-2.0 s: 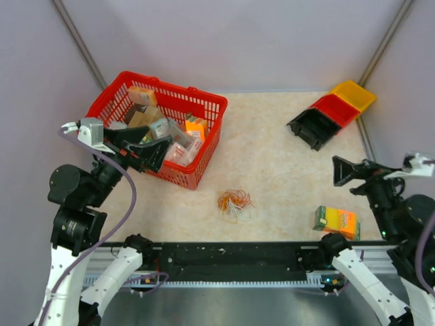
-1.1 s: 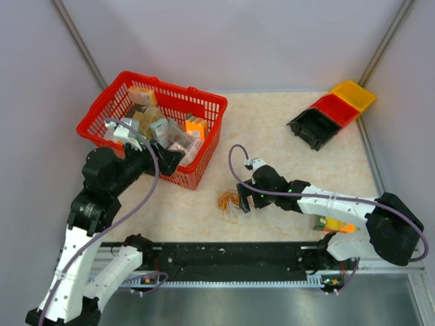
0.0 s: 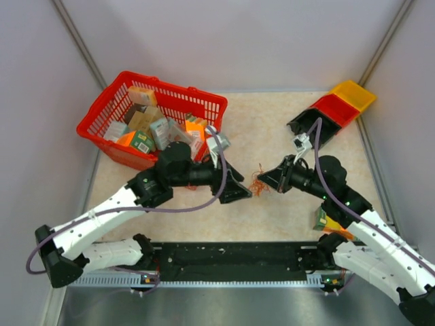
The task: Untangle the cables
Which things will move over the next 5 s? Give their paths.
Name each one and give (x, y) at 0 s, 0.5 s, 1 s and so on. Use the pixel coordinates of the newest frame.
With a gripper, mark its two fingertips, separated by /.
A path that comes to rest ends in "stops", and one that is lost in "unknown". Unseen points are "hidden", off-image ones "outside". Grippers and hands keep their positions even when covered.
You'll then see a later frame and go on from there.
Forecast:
long orange cable: (259, 183) (257, 191) (255, 199) (249, 206) (245, 199) (246, 201) (247, 203) (253, 181) (274, 164) (281, 164) (267, 153)
short orange cable: (257, 186) (255, 194) (252, 202) (247, 209) (243, 204) (243, 206) (243, 208) (245, 198) (267, 184) (268, 186) (220, 176)
short yellow cable: (257, 188) (255, 196) (253, 204) (248, 209) (245, 204) (246, 206) (247, 207) (245, 205) (269, 191) (270, 196) (219, 176)
long yellow cable: (258, 188) (256, 196) (255, 204) (251, 209) (248, 205) (250, 206) (250, 207) (249, 206) (272, 191) (275, 198) (228, 178)
white cable: (260, 190) (258, 198) (256, 206) (252, 211) (251, 207) (254, 209) (256, 209) (253, 209) (273, 194) (276, 202) (228, 185)
robot's left gripper: (244, 179)/(251, 193) (251, 187)/(258, 195) (246, 186)/(254, 195) (253, 196)/(253, 196) (247, 186)/(247, 186) (248, 189)/(248, 189) (250, 192)/(250, 192) (234, 178)/(251, 190) (246, 188)/(262, 198) (257, 186)/(257, 186) (206, 169)/(206, 169)
robot's right gripper: (258, 176)/(258, 176) (251, 184)/(251, 184) (250, 185)/(251, 185) (254, 184)/(257, 183) (253, 188)/(260, 185) (253, 179)/(257, 176) (249, 176)/(253, 173) (261, 135)/(261, 135) (284, 102)/(284, 101) (300, 81)/(300, 81) (356, 77)/(356, 77)

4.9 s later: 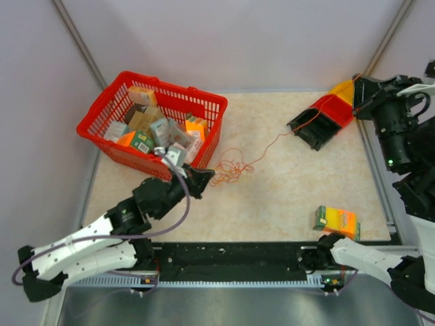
long orange cable: (268, 149) (265, 175) (278, 187) (267, 194) (264, 195) (263, 195) (263, 195) (262, 192) (263, 190) stops
short orange cable: (223, 175) (202, 183) (206, 181) (226, 149) (227, 143) (228, 144) (223, 144) (221, 153) (228, 168) (237, 187) (242, 189)
short yellow cable: (221, 177) (208, 178) (217, 200) (234, 187) (233, 183) (236, 188) (238, 182) (241, 185) (244, 194) stops
long yellow cable: (228, 176) (233, 192) (248, 200) stops
white cable: (228, 183) (231, 197) (243, 202) stops
robot's left gripper: (213, 171)/(213, 171) (187, 174)/(187, 174) (194, 167)/(194, 167) (212, 128)/(212, 128) (218, 123)/(218, 123) (214, 122)/(214, 122) (215, 123)/(215, 123) (196, 122)/(196, 122) (220, 147)/(220, 147) (227, 170)/(227, 170) (236, 175)/(236, 175)
robot's right gripper: (356, 73)/(356, 73) (402, 111)/(402, 112) (337, 121)/(337, 121) (273, 176)/(276, 177) (244, 190)/(257, 182) (235, 185)/(245, 173) (230, 167)/(230, 167) (262, 188)/(262, 188) (253, 179)/(271, 172) (250, 186)/(259, 172) (245, 207)/(242, 187)

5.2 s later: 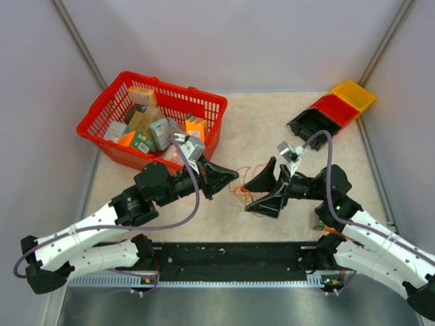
short orange cable: (243, 187) (255, 178) (286, 159) (313, 124) (313, 127) (316, 122) (313, 123) stops
long yellow cable: (250, 200) (250, 200) (250, 200) (250, 200) (250, 200) (250, 200) (251, 200) (253, 200) (261, 202) stops
robot's left gripper: (238, 174)/(238, 174) (224, 163)/(237, 175) (201, 165)/(219, 177) (213, 174)/(229, 189) (212, 174)/(228, 190) (218, 176)/(233, 192) (219, 177)/(234, 193) (240, 192)/(251, 203) (246, 199)/(261, 212) (247, 207)/(247, 208) (229, 183)/(229, 183)
robot's right gripper: (244, 206)/(241, 188) (251, 176)/(251, 176) (296, 131)/(297, 131) (316, 109)/(317, 110) (319, 104)/(319, 104) (322, 95)/(322, 95) (311, 117)/(325, 124) (265, 178)/(278, 179) (270, 194)/(281, 196) (275, 197)/(275, 197) (297, 181)/(297, 181)

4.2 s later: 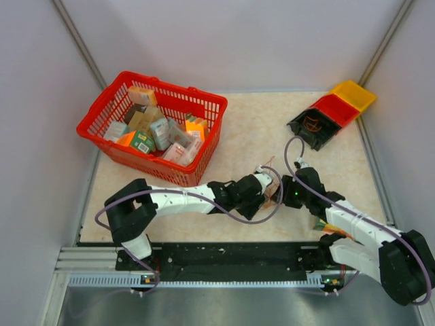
short yellow cable: hidden hidden (190, 139) (212, 143) (236, 174) (243, 192) (244, 185) (246, 179) (253, 175) (290, 130) (334, 98)
robot's left gripper: (245, 203)/(255, 212) (241, 201)/(241, 201) (209, 158)/(209, 158) (195, 135)/(195, 135) (234, 183)/(234, 183) (234, 195)/(234, 195) (237, 186)/(237, 186) (239, 178)/(239, 178) (241, 177)/(243, 180) (223, 166)/(240, 183) (230, 183)/(243, 199)
robot's right gripper: (272, 197)/(281, 200) (281, 193)/(281, 193) (296, 187)/(296, 187) (280, 191)/(293, 194) (267, 183)/(280, 173) (253, 204)/(253, 186) (243, 193)/(246, 181) (244, 179)/(248, 174) (249, 170)/(249, 170) (298, 134)/(299, 134) (348, 94)/(348, 94)

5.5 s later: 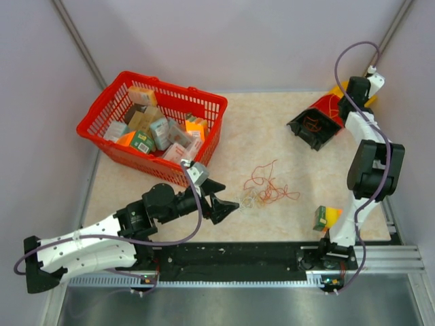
long orange cable: (269, 187) (269, 187) (269, 187) (269, 187) (272, 185) (283, 174) (275, 179) (249, 196) (242, 203) stops
long yellow cable: (256, 199) (256, 199) (256, 199) (256, 198) (255, 195) (244, 185) (234, 178) (239, 177) (242, 178) (244, 182) (245, 182)
white cable: (245, 202) (245, 202) (245, 202) hidden (241, 199) (238, 188) (231, 180) (236, 177) (240, 178) (242, 182) (243, 182)
robot's left gripper: (226, 187)/(238, 204) (230, 191)/(242, 207) (240, 199)/(253, 212) (252, 192)/(268, 203) (245, 201)/(246, 201) (232, 190)/(232, 190) (215, 177)/(215, 177) (221, 170)/(221, 170) (236, 180)/(236, 180) (239, 185)/(239, 185) (239, 185)/(239, 185)
robot's right gripper: (346, 102)/(350, 104) (333, 101)/(350, 112) (276, 183)/(293, 187) (283, 185)/(290, 188) (293, 175)/(293, 175) (349, 147)/(349, 147) (362, 155)/(362, 155) (303, 168)/(315, 171) (258, 181)/(269, 173) (253, 179)/(259, 168) (251, 181)/(256, 168)

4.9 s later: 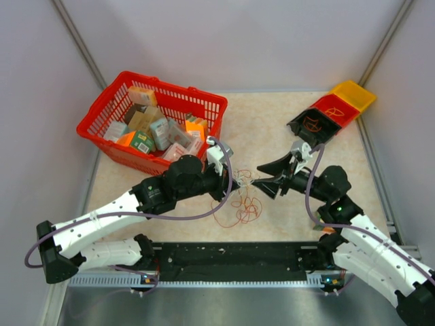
long orange cable: (242, 206) (247, 204) (275, 196) (269, 203) (251, 199) (247, 200) (242, 203) (240, 204) (238, 198) (232, 204) (237, 204)
long yellow cable: (245, 182) (255, 180) (306, 173) (277, 163) (277, 149) (323, 141) (320, 142) (311, 161) (288, 186) (261, 179) (254, 175)
white cable: (243, 182) (251, 181) (298, 178) (265, 181) (262, 174) (271, 193) (256, 195) stops
robot's left gripper: (239, 185)/(239, 185) (235, 182)/(237, 184) (229, 183)/(229, 183) (248, 185)/(260, 198) (249, 176)/(259, 181) (241, 188)/(241, 188) (235, 191)/(235, 191) (233, 191)/(233, 191) (240, 173)/(240, 173) (241, 169)/(241, 169) (249, 178)/(249, 178)
robot's right gripper: (251, 180)/(257, 168) (265, 164)/(265, 164) (322, 149)/(322, 149) (295, 135)/(295, 135) (288, 127)/(288, 127) (361, 97)/(361, 97) outside outside (302, 140)/(302, 140) (265, 167)/(265, 167) (254, 167)/(254, 167)

